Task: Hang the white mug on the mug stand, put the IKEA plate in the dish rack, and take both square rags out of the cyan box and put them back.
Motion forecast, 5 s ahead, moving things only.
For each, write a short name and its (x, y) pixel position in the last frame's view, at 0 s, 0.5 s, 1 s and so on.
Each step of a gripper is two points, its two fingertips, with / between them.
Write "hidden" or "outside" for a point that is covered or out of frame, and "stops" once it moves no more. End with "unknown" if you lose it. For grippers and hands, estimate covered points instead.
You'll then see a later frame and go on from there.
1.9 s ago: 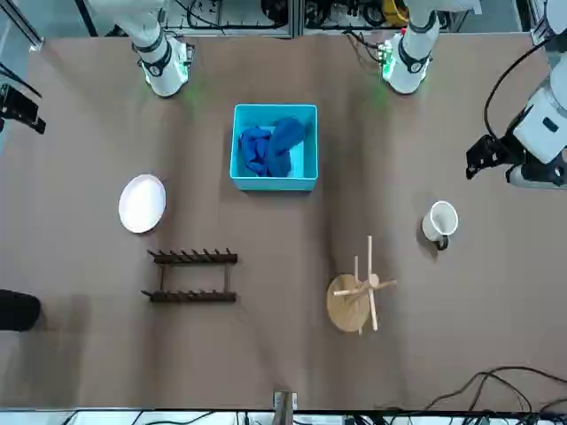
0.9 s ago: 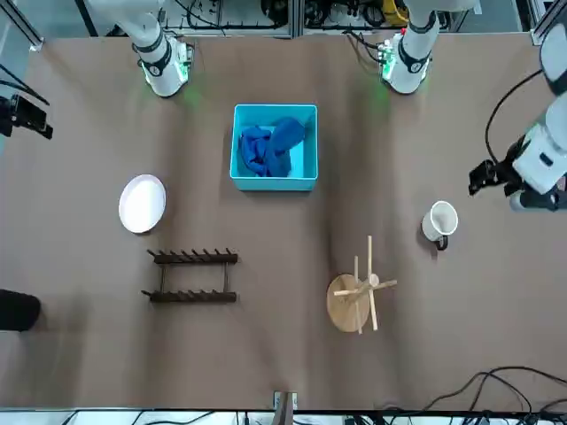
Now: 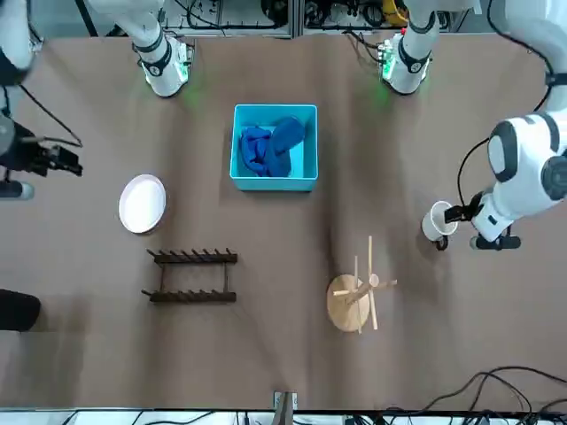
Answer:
white mug with black handle: (440, 222) (440, 222) (440, 222) (439, 222) (441, 240) (425, 256) (412, 261) (405, 262) (399, 265) (393, 266) (387, 270)
white round plate: (142, 204) (142, 204) (142, 204) (142, 204) (142, 204) (141, 204) (140, 205) (139, 206) (131, 200) (119, 188) (113, 193)
left gripper: (82, 167)/(81, 176) (104, 176)/(103, 187) (114, 183)/(114, 194) (120, 193)/(120, 205) (124, 197)/(123, 209) (123, 202)/(123, 210) (123, 204)/(123, 210) (120, 203)/(120, 209) (115, 193)/(115, 200) (108, 178)/(108, 184) (100, 176)/(101, 183)
right gripper: (445, 213)/(447, 223) (443, 211)/(445, 221) (443, 209)/(446, 216) (447, 214)/(450, 219) (452, 230)/(455, 236) (437, 245)/(441, 249) (423, 251)/(427, 254) (415, 253)/(420, 255) (410, 255)/(414, 258) (403, 257)/(407, 259) (397, 260)/(401, 263)

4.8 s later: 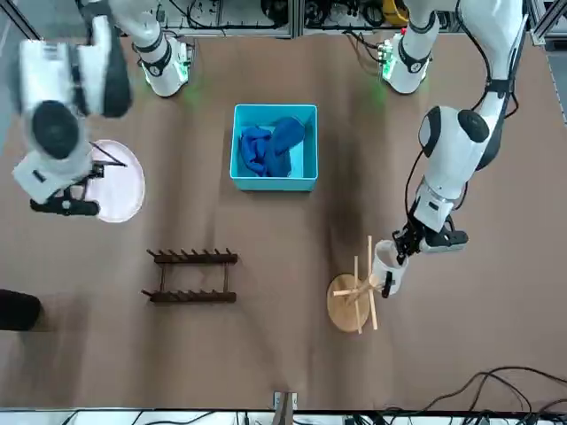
white mug with black handle: (389, 267) (384, 273) (381, 285) (378, 293) stops
white round plate: (112, 182) (114, 211) (118, 237) (125, 252) (132, 257) (138, 258) (143, 259) (147, 262) (149, 267) (150, 273) (150, 273)
left gripper: (104, 168)/(104, 175) (95, 188)/(97, 194) (93, 209)/(96, 213) (101, 229)/(106, 231) (111, 240)/(116, 241) (118, 243)/(123, 244) (124, 246)/(128, 247) (128, 249)/(133, 250) (128, 251)/(138, 254) (126, 253)/(143, 258) (125, 251)/(146, 256)
right gripper: (399, 258)/(403, 260) (394, 264)/(398, 266) (388, 270)/(399, 270) (389, 271)/(409, 265) (414, 257)/(424, 247) (445, 221)/(450, 213) (461, 185)/(463, 177) (465, 178)/(468, 171) (466, 184)/(468, 176) (465, 187)/(468, 179) (465, 189)/(467, 181)

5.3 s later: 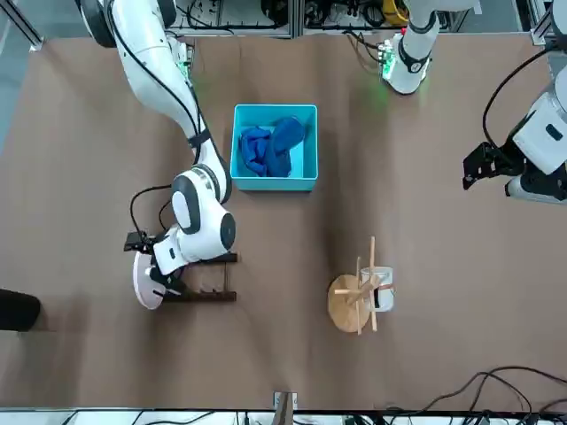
left gripper: (125, 250)/(147, 254) (145, 242)/(166, 251) (160, 226)/(153, 232) (109, 208)/(102, 217) (71, 186)/(67, 197) (55, 162)/(51, 173) (38, 138)/(35, 149) (46, 137)/(44, 148) (61, 141)/(58, 152) (76, 142)/(74, 153) (94, 132)/(93, 143)
right gripper: (464, 189)/(467, 182) (457, 184)/(460, 176) (425, 155)/(429, 147) (390, 144)/(397, 137) (357, 146)/(366, 141) (327, 154)/(337, 151) (297, 161)/(308, 162) (290, 160)/(302, 161) (289, 156)/(301, 157) (288, 154)/(300, 155) (289, 161)/(301, 162)

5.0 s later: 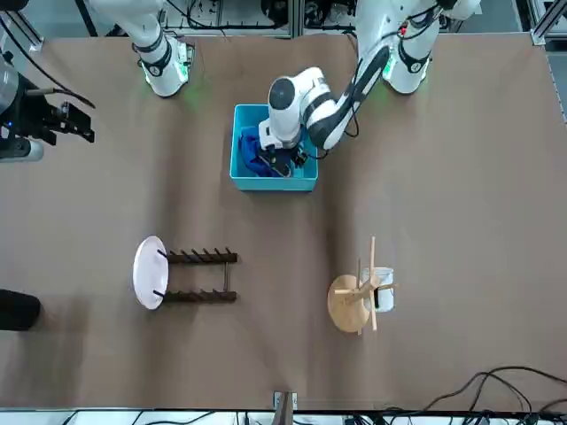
dark blue square rag: (284, 147) (283, 149) (282, 149) (282, 149) (282, 149) (282, 149) (282, 150) (283, 151) (296, 156) (316, 162) (337, 168)
left gripper: (94, 132)/(93, 143) (92, 133)/(91, 143) (92, 133)/(92, 143) (95, 132)/(94, 143) (99, 132)/(98, 143) (103, 133)/(102, 143) (105, 133)/(104, 143) (105, 133)/(104, 143) (110, 130)/(110, 142) (120, 126)/(121, 140) (129, 122)/(131, 137)
right gripper: (289, 161)/(301, 162) (289, 165)/(301, 168) (290, 162)/(297, 164) (290, 150)/(301, 151) (289, 154)/(302, 157) (287, 158)/(302, 163) (287, 160)/(301, 166) (289, 158)/(297, 161) (304, 155)/(310, 156) (328, 149)/(334, 151) (353, 144)/(359, 145)

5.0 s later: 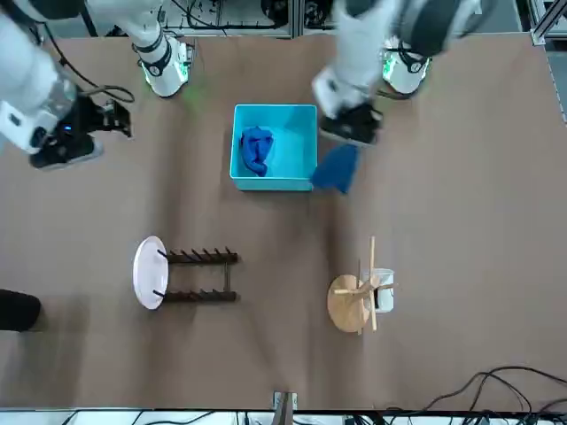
dark blue square rag: (337, 168) (372, 201) (408, 233) (418, 247) (403, 243) (392, 240) (389, 239) (395, 242) (415, 244) (442, 240) (468, 236)
bright blue square rag: (256, 150) (256, 150) (256, 150) (256, 150) (256, 150) (256, 150) (256, 150) (253, 149) (232, 151) (202, 164) (172, 177)
left gripper: (129, 122)/(131, 137) (179, 120)/(179, 135) (229, 117)/(228, 133) (257, 116)/(254, 132) (266, 123)/(262, 139) (268, 131)/(262, 144) (265, 135)/(262, 141) (257, 133)/(256, 138) (235, 128)/(233, 134) (201, 142)/(200, 147) (167, 155)/(166, 161)
right gripper: (353, 144)/(359, 145) (391, 181)/(396, 184) (430, 217)/(433, 222) (432, 237)/(433, 242) (408, 241)/(410, 246) (396, 242)/(398, 247) (392, 242)/(394, 247) (397, 243)/(399, 249) (422, 245)/(424, 251) (450, 241)/(452, 246) (477, 237)/(481, 242)

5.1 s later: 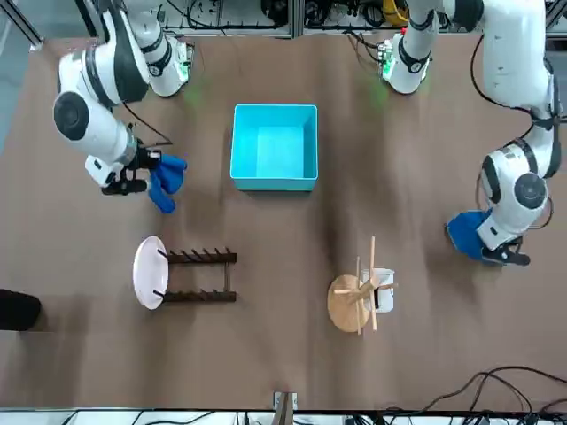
dark blue square rag: (473, 235) (432, 227) (401, 207) (444, 194) (492, 206) (477, 219) (420, 194) (364, 168) (316, 149) (294, 148) (291, 155)
bright blue square rag: (166, 180) (149, 190) (119, 193) (124, 197) (149, 198) (164, 194) (140, 190) (116, 186) (103, 177) (120, 161) (142, 154)
left gripper: (160, 158)/(159, 164) (139, 169)/(138, 175) (101, 174)/(99, 181) (116, 182)/(114, 188) (156, 186)/(154, 192) (172, 180)/(170, 186) (141, 173)/(139, 179) (109, 166)/(107, 172) (91, 155)/(90, 161) (109, 141)/(108, 147) (132, 134)/(131, 140)
right gripper: (483, 236)/(486, 241) (438, 224)/(441, 229) (402, 208)/(406, 212) (453, 194)/(456, 198) (505, 198)/(507, 203) (487, 205)/(490, 210) (427, 176)/(431, 180) (367, 147)/(372, 149) (318, 126)/(324, 128) (300, 124)/(311, 127) (300, 129)/(319, 133)

